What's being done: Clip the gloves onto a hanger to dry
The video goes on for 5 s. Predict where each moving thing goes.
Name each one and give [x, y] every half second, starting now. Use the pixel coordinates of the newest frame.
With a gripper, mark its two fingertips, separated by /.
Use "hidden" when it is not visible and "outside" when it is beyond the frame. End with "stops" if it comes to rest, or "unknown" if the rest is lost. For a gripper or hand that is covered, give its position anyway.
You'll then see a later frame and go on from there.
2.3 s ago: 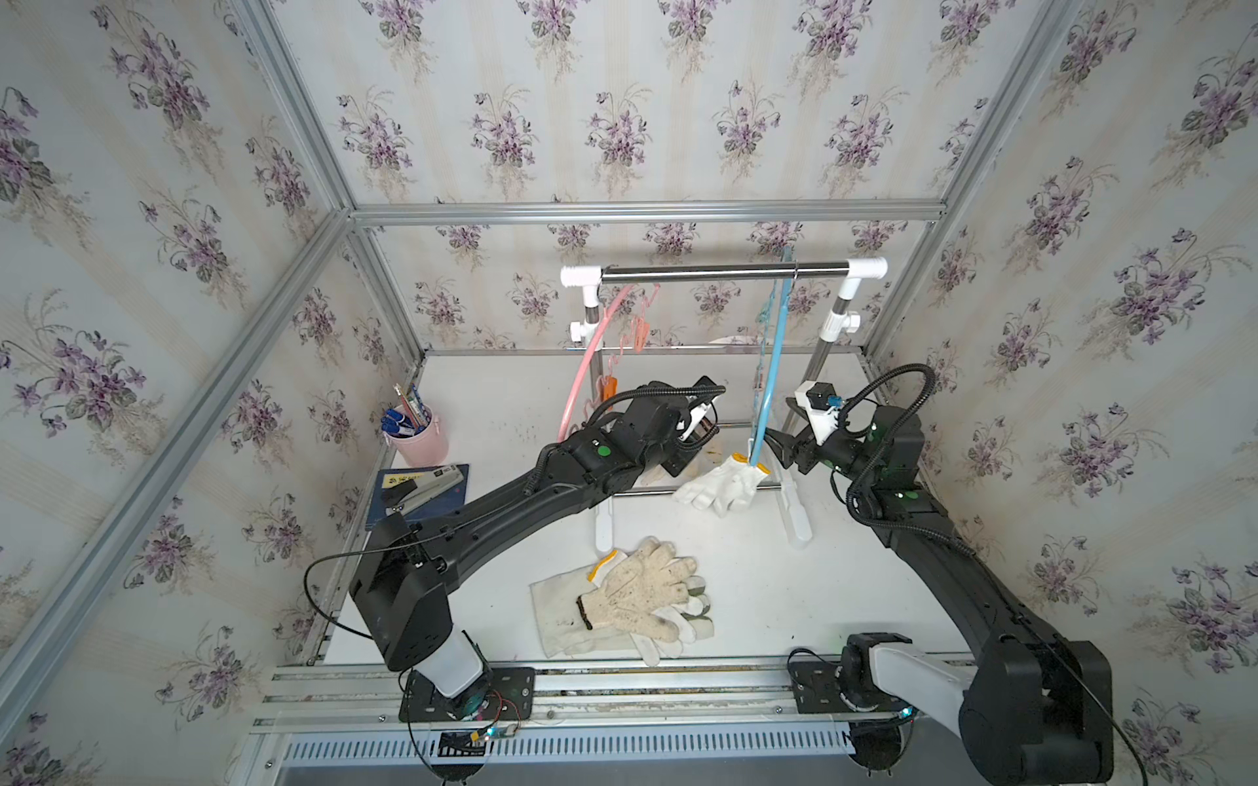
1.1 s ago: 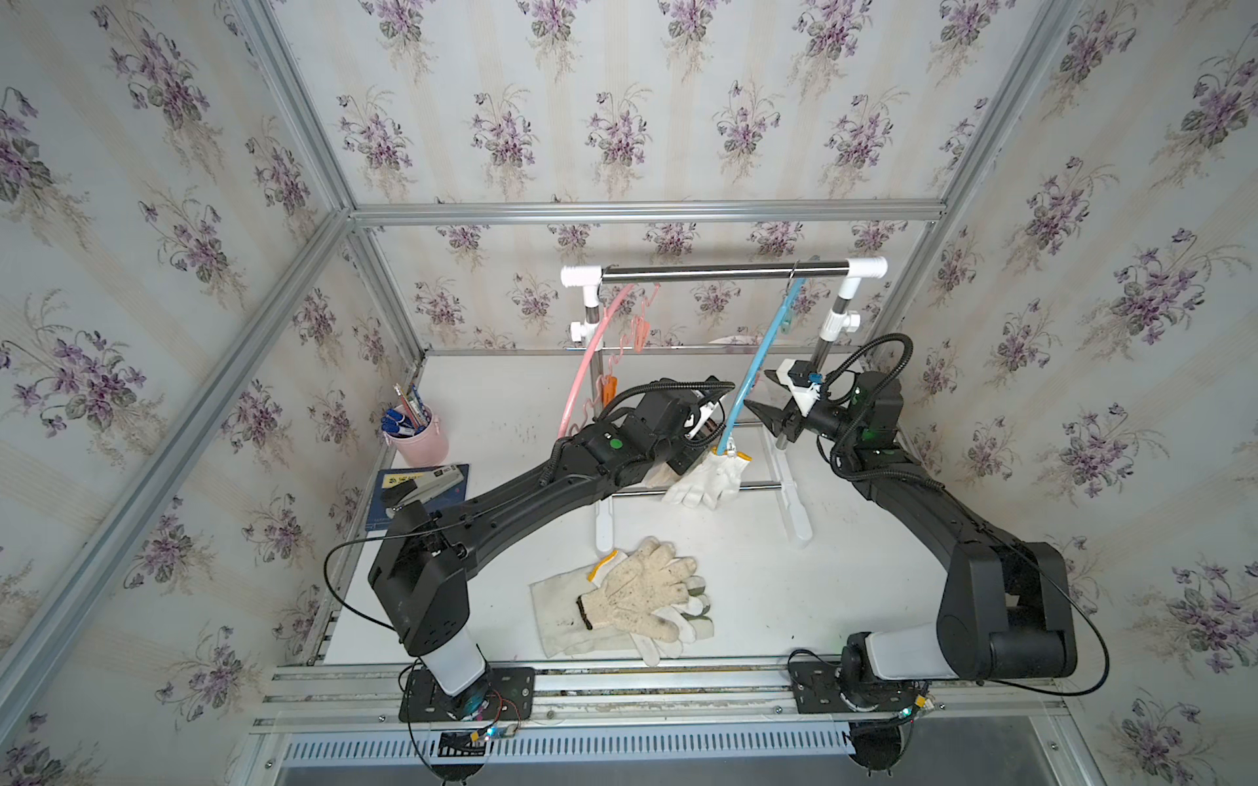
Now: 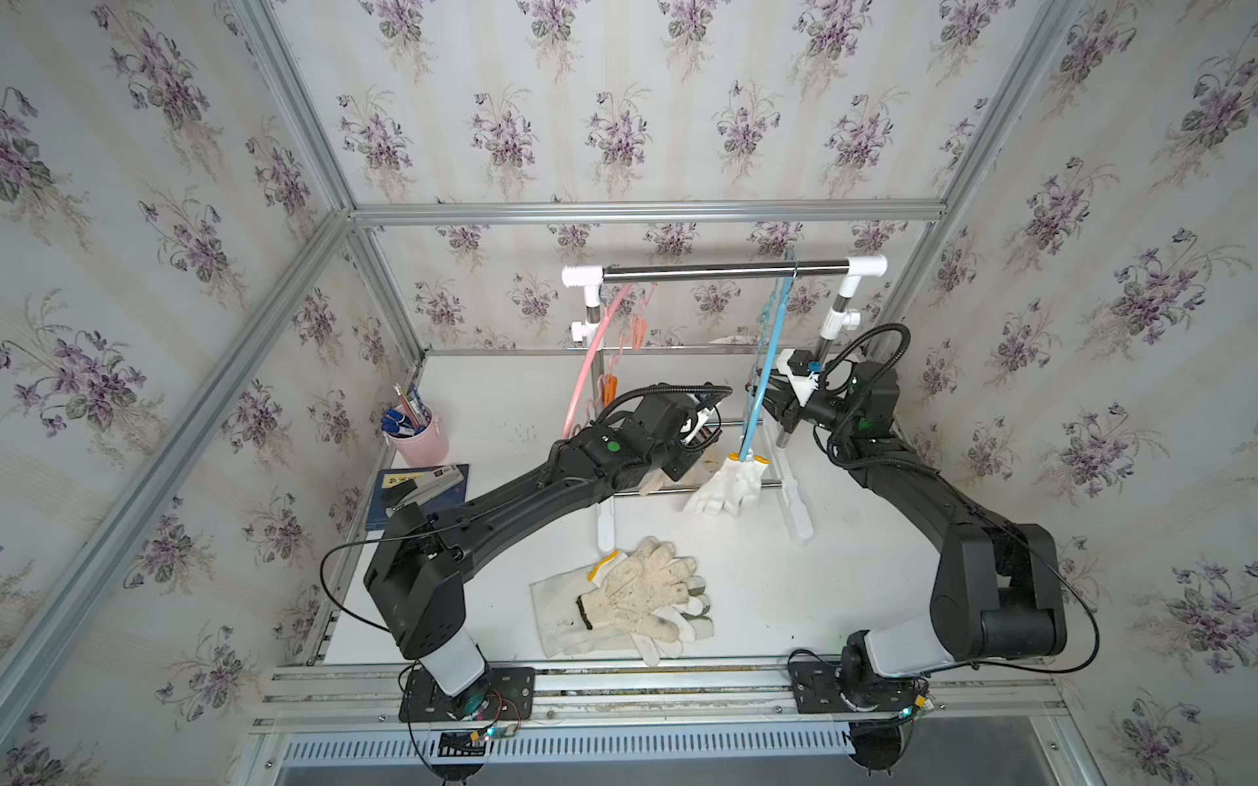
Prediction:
beige glove with dark cuff: [684, 464] [684, 464] [683, 462] [688, 456] [693, 444] [692, 437] stops
robot's left gripper: [687, 434]/[689, 436] [687, 434]/[689, 436] [688, 431]/[690, 433] [696, 422]/[698, 423] [689, 412]/[690, 414] [693, 401]/[694, 403] stops
robot's right gripper: [747, 386]/[757, 372] [748, 383]/[753, 376] [747, 406]/[763, 382] [757, 415]/[777, 392] [749, 408]/[765, 383] [750, 403]/[767, 380] [749, 396]/[764, 374] [745, 393]/[760, 372] stops

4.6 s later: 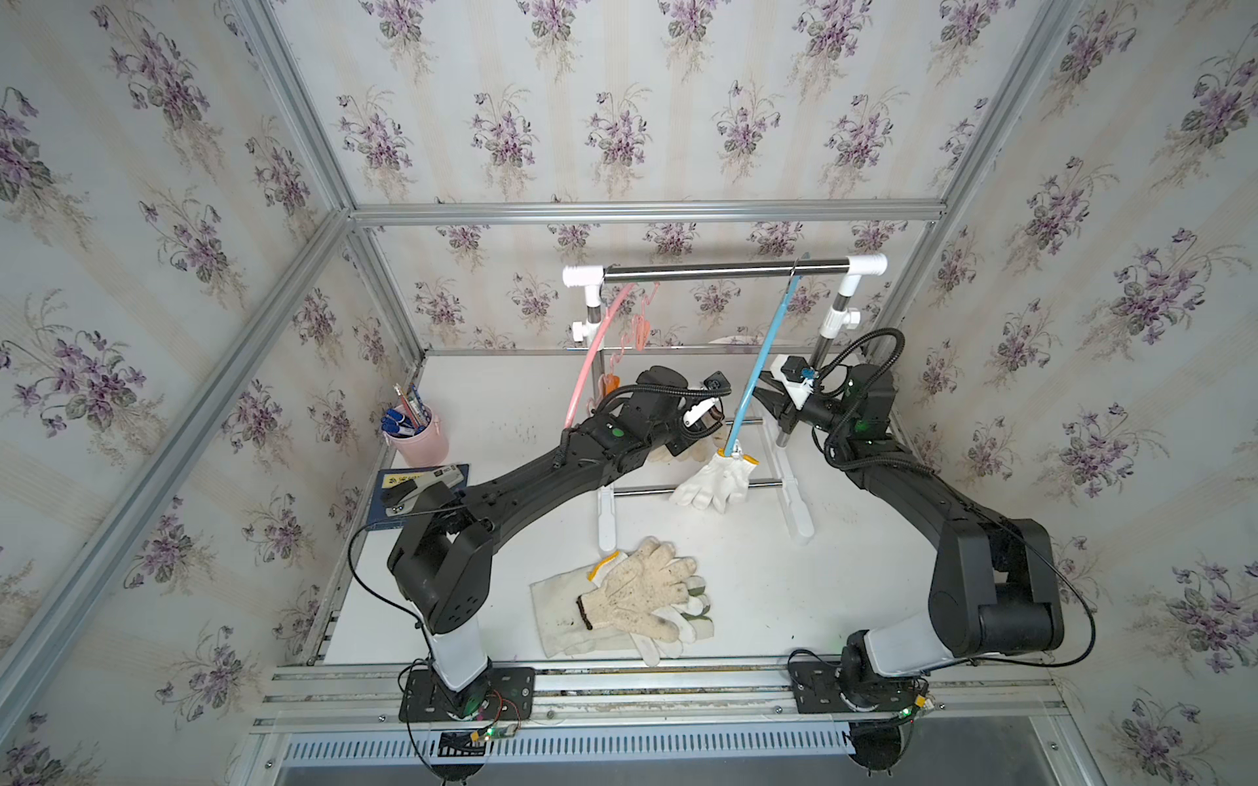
white glove with yellow cuff: [715, 479] [715, 491] [724, 493] [732, 494] [738, 495] [735, 497] [737, 495] [743, 493] [741, 491] [755, 499] [755, 495]
beige glove with dark cuff: [696, 440] [704, 438] [712, 435] [721, 431] stops
robot's left gripper: [695, 407]/[696, 409] [699, 404]/[701, 406] [724, 401]/[725, 403] [731, 401]/[732, 403] [726, 399]/[727, 400] [729, 390]/[731, 392] [728, 390]/[730, 392] [727, 389]/[729, 391] [726, 397]/[728, 399] stops

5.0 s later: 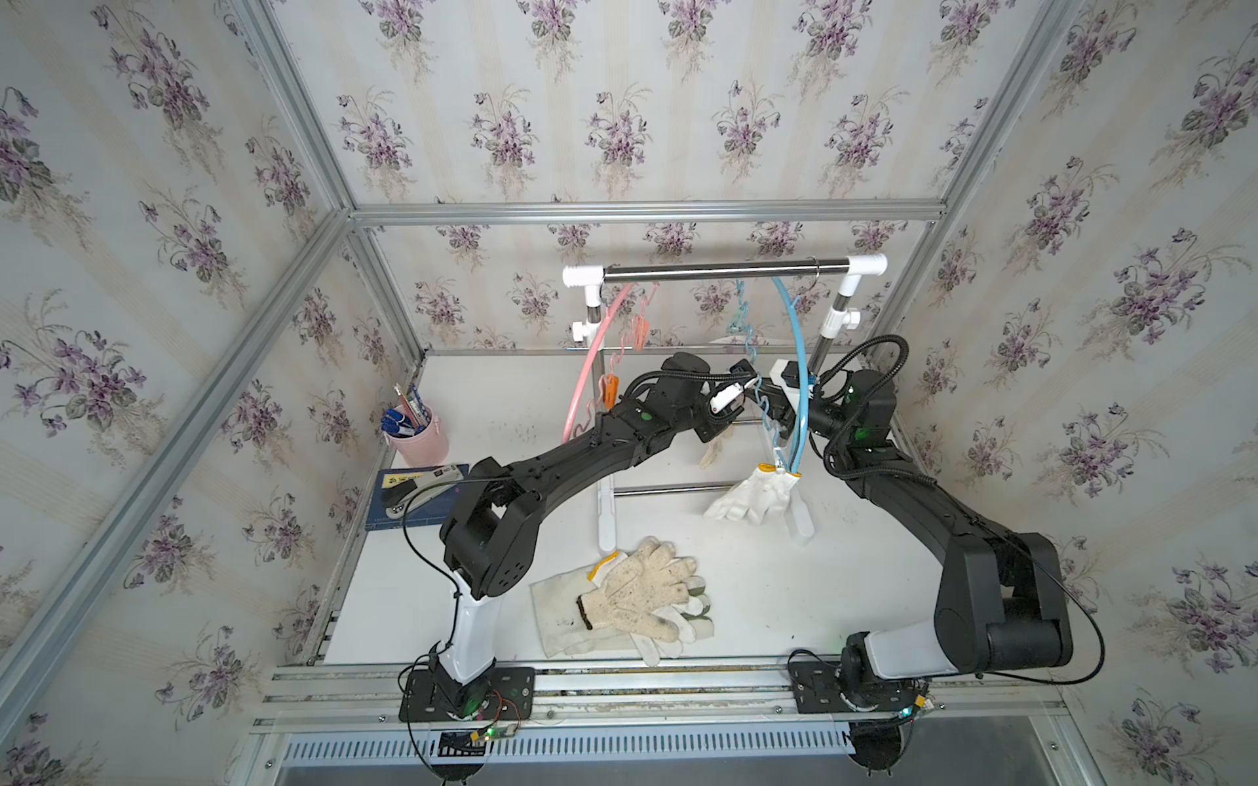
white glove with yellow cuff: [755, 495] [760, 498] [765, 501] [750, 493] [735, 484] [719, 476] [723, 478] [729, 480] [742, 483] [754, 486] [757, 487]
beige glove with dark cuff: [721, 430] [718, 432] [715, 434] [725, 431] [734, 428] [743, 424] [745, 423] stops
robot's left gripper: [732, 399]/[733, 400] [729, 401]/[730, 403] [726, 400]/[727, 403] [726, 401]/[727, 403] [726, 402]/[727, 404] [716, 383]/[726, 403] [696, 366]/[713, 392] [684, 340]/[718, 395] [633, 402]/[669, 472] [537, 413]/[593, 464] [536, 475]/[582, 526]
robot's right gripper: [744, 388]/[749, 380] [743, 389]/[748, 381] [742, 390]/[747, 382] [740, 394]/[749, 380] [738, 401]/[758, 372] [745, 406]/[771, 373] [763, 409]/[801, 380] [787, 408]/[819, 388] [738, 439]/[755, 410] [665, 590]/[674, 564] [621, 613]/[627, 586]

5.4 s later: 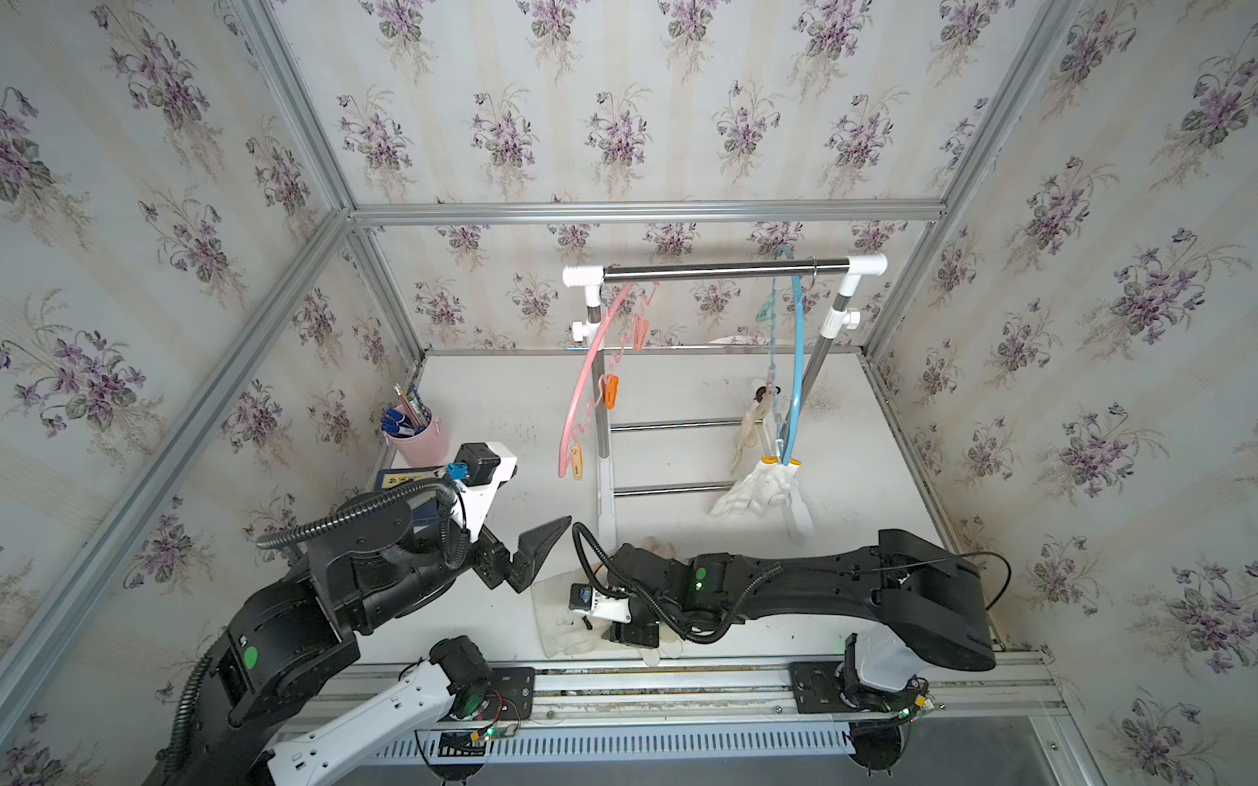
beige glove with dark cuff: [641, 588] [641, 588] [641, 588] [671, 561] [708, 527] [718, 520] [721, 518] [716, 514] [712, 502] [714, 486] [716, 471]
robot's left gripper: [520, 468]/[571, 516] [515, 466]/[568, 512] [525, 462]/[577, 508] [601, 447]/[638, 508] [681, 486]/[688, 546] [683, 458]/[695, 504] [696, 470]/[702, 508] [700, 480]/[702, 491] [698, 471]/[699, 475] [700, 458]/[701, 461] [704, 453]/[706, 455]
robot's right gripper: [605, 636]/[607, 606] [599, 634]/[600, 611] [607, 613]/[607, 612] [678, 513]/[679, 512] [718, 485]/[718, 484] [723, 488]/[723, 486] [722, 488]/[723, 486] [720, 483]/[721, 481] [729, 465]/[751, 434] [780, 384]/[816, 376] [872, 380]/[908, 389]

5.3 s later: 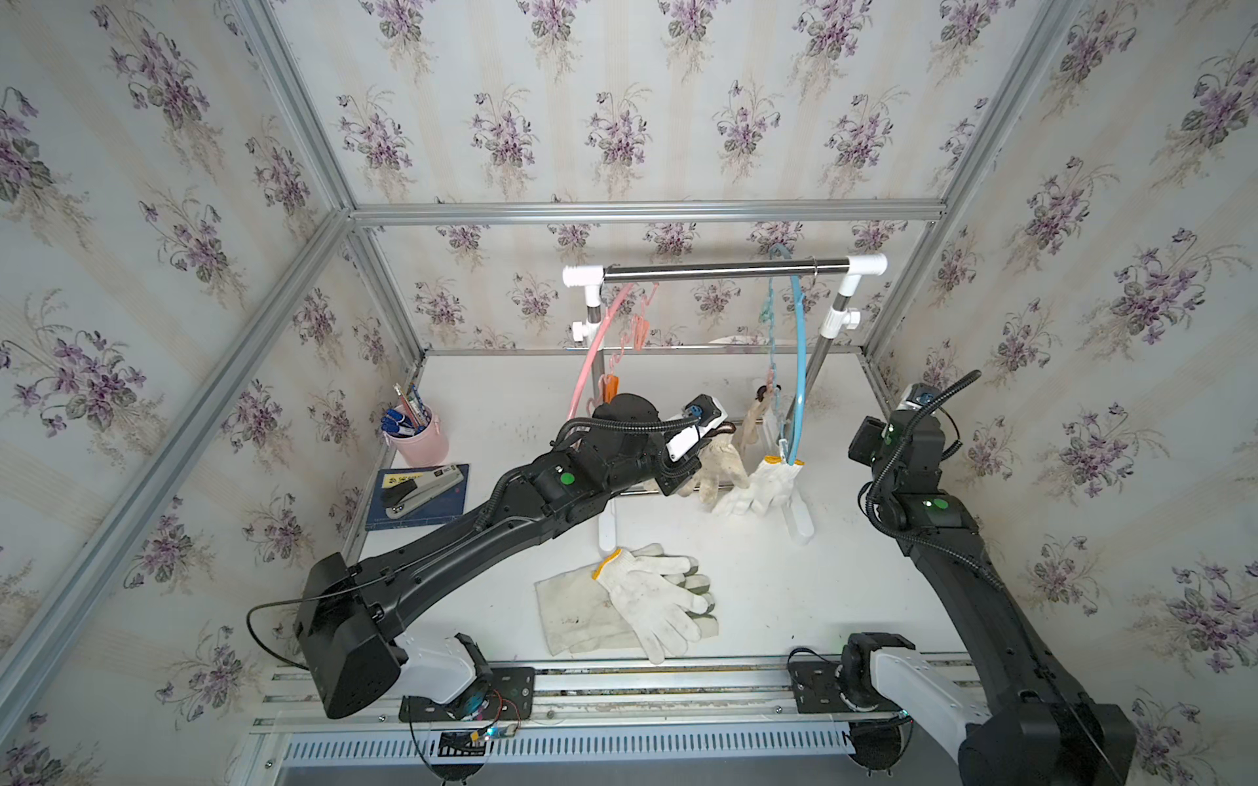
metal drying rack: [712, 375] [712, 375] [712, 375] [684, 375] [662, 376] [651, 377] stops
blue clip hanger: [790, 354] [790, 354] [789, 354] [757, 354] [739, 354] [734, 354] stops
pink clip hanger: [601, 360] [601, 360] [601, 360] [570, 360] [550, 360] stops
white glove with yellow cuff: [761, 487] [761, 487] [761, 487] [729, 485] [714, 484] [710, 485] [699, 483] stops
beige glove with dark cuff: [755, 426] [755, 426] [756, 426] [728, 428] [712, 428] [707, 428] [697, 424] stops
beige glove with dark cuff: [717, 462] [729, 456] [730, 452] [706, 449] [685, 434] [671, 413] [668, 406] stops
robot's left gripper: [706, 438]/[708, 441] [716, 427]/[718, 429] [714, 424]/[716, 426] [704, 409]/[706, 411] [663, 384]/[665, 386] [652, 357]/[654, 359] [667, 355]/[669, 357] [671, 357]/[673, 359] stops
robot's right gripper: [869, 420]/[899, 432] [834, 389]/[860, 397] [823, 364]/[845, 369] [777, 371]/[799, 370] [757, 377]/[778, 372] [785, 352]/[807, 350] [770, 344]/[790, 338] [752, 345]/[768, 327] [744, 335]/[757, 301] [720, 322]/[729, 290] [714, 319]/[721, 291]

